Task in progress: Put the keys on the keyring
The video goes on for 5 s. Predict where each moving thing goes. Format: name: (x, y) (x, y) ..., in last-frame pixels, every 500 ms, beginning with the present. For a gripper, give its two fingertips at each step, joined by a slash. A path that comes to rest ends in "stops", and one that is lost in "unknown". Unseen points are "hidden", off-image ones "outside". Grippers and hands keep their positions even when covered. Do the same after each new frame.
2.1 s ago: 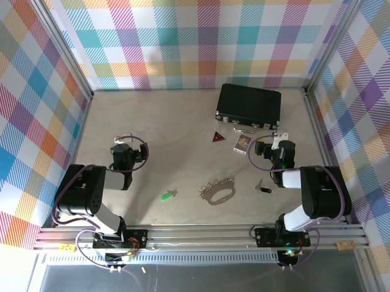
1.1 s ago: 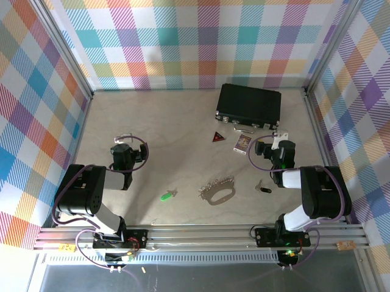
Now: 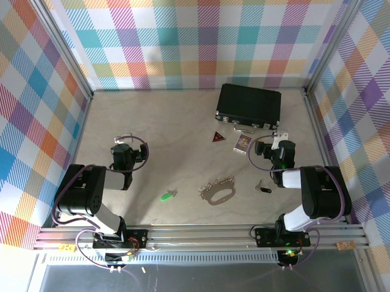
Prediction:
robot's left gripper: (122, 146)/(142, 144) (122, 146)/(142, 144) (122, 146)/(142, 144) (122, 146)/(142, 144) (122, 146)/(142, 143) (120, 136)/(141, 131) (150, 155)/(167, 153) (156, 159)/(170, 158) stops
robot's right gripper: (260, 141)/(280, 142) (260, 141)/(280, 141) (260, 141)/(280, 141) (260, 141)/(280, 141) (260, 139)/(281, 140) (260, 128)/(282, 131) (224, 165)/(243, 162) (208, 200)/(222, 196) (204, 198)/(213, 197) (204, 199)/(210, 198) (204, 199)/(208, 198)

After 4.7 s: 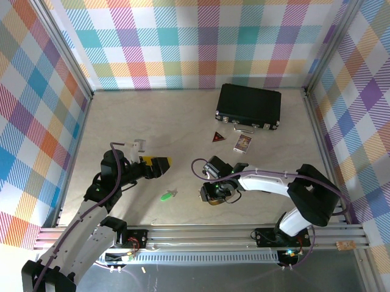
metal keyring holder plate: (218, 191) (218, 191) (218, 191) (218, 191) (218, 191) (218, 191) (210, 189) (202, 186) (201, 184) (204, 184) (205, 187)
robot's left gripper: (158, 158)/(171, 159) (158, 158)/(170, 159) (158, 158)/(170, 159) (158, 158)/(170, 159) (158, 158)/(170, 160) (158, 158)/(170, 160) (165, 155)/(173, 160) (183, 167)/(184, 176) (194, 175)/(193, 183) (202, 182)/(202, 189) (193, 173)/(195, 183)
robot's right gripper: (203, 199)/(209, 198) (203, 199)/(208, 198) (203, 198)/(206, 198) (203, 198)/(207, 198) (203, 198)/(206, 198) (204, 197)/(205, 197) (204, 185)/(204, 185) (202, 186)/(202, 185) (209, 174)/(209, 174) stops

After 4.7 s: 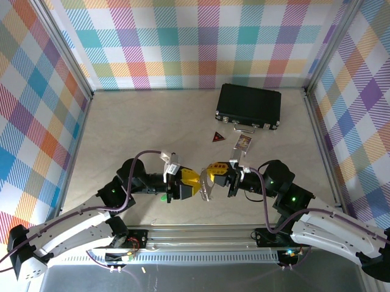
metal keyring holder plate: (206, 185) (204, 189) (202, 193) (201, 194) (201, 194) (200, 197) (200, 199) (199, 193) (197, 198) (200, 191) (200, 195)
robot's left gripper: (200, 179)/(201, 186) (195, 171)/(197, 181) (198, 176)/(200, 184) (200, 180)/(201, 183) (201, 182)/(201, 182) (199, 172)/(199, 173) (199, 180)/(199, 181) (200, 187)/(200, 188) stops
robot's right gripper: (207, 170)/(207, 170) (207, 175)/(207, 175) (205, 178)/(205, 178) (203, 181)/(203, 181) (203, 182)/(203, 181) (211, 186)/(214, 172) (211, 186)/(213, 175) (205, 192)/(206, 182) (206, 204)/(205, 195) (210, 201)/(210, 192) (203, 197)/(204, 188)

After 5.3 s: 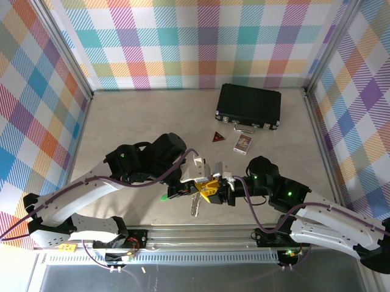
metal keyring holder plate: (197, 200) (200, 206) (202, 197) (205, 193) (206, 192) (207, 194) (204, 190) (202, 193) (200, 196) (200, 194) (203, 194)
robot's left gripper: (200, 188)/(200, 189) (199, 190)/(199, 191) (202, 179)/(204, 190) (202, 172)/(204, 181) (204, 177)/(205, 183) (206, 180)/(206, 180) (201, 179)/(201, 180) (199, 183)/(199, 183) (200, 183)/(200, 183) stops
robot's right gripper: (201, 194)/(201, 187) (200, 191)/(201, 191) (205, 182)/(205, 182) (208, 181)/(208, 181) (209, 179)/(209, 179) (209, 181)/(209, 179) (210, 184)/(211, 173) (206, 188)/(206, 180) (202, 186)/(202, 182) (204, 185)/(204, 184) (206, 185)/(206, 184)

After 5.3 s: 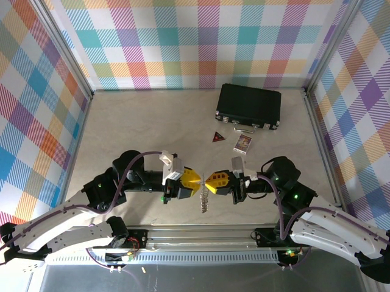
metal keyring holder plate: (204, 194) (202, 192) (202, 193) (204, 193) (204, 184) (181, 164) (171, 162) (162, 160) (155, 159) (152, 158) (150, 157)
robot's left gripper: (200, 179)/(200, 186) (202, 179)/(202, 185) (202, 178)/(202, 185) (202, 182)/(202, 182) (200, 170)/(200, 171) (175, 150)/(176, 150) (152, 144)/(152, 144) (148, 144)/(149, 144) (145, 144)/(146, 144) (142, 143)/(143, 143) (141, 144)/(141, 144)
robot's right gripper: (206, 183)/(206, 183) (205, 184)/(205, 184) (206, 184)/(206, 184) (206, 184)/(206, 183) (207, 189)/(208, 168) (203, 173)/(212, 163) (181, 182)/(188, 176) (173, 190)/(176, 185) (173, 196)/(176, 191) (172, 199)/(174, 194) (168, 199)/(171, 193)

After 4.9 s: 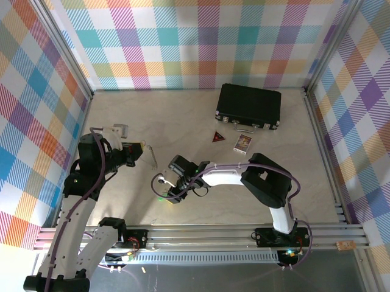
key with green tag: (166, 196) (170, 193) (186, 193) (202, 200) (201, 200) hidden hidden hidden hidden hidden hidden
robot's right gripper: (169, 200)/(171, 193) (174, 194)/(175, 192) (191, 195)/(191, 195) (205, 202)/(207, 201) (208, 204)/(214, 199) (201, 203)/(208, 199) (200, 205)/(206, 201) (204, 205)/(208, 202) (206, 203)/(208, 201) (208, 202)/(210, 200) (208, 203)/(214, 196)

